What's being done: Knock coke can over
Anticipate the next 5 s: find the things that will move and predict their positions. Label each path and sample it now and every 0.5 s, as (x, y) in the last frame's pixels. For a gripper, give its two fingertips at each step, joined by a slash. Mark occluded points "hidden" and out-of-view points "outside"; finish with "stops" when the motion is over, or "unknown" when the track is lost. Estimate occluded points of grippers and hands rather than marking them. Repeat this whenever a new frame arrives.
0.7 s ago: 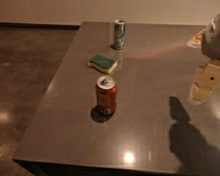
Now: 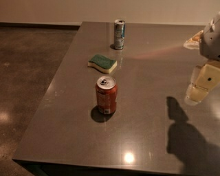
red coke can: (107, 95) (107, 95) (107, 95) (107, 95) (107, 95) (107, 95) (107, 95) (107, 95) (106, 95) (106, 96) (110, 92)
robot gripper: (189, 103)/(185, 45) (170, 103)/(170, 48) (151, 103)/(155, 52) (135, 101)/(142, 54) (125, 100)/(133, 55) (120, 100)/(128, 57) (117, 104)/(123, 60) (113, 109)/(118, 64) (105, 106)/(109, 72) (100, 102)/(101, 79) (104, 97)/(106, 76)

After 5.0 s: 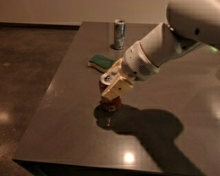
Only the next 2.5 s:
red coke can: (110, 92) (123, 84) (133, 82) (140, 83) (144, 86) (144, 86)
robot gripper: (104, 97)/(106, 76) (116, 89)/(118, 69) (126, 87)/(127, 68) (133, 90)/(133, 71) (136, 93)/(135, 75) (136, 96)/(135, 76)

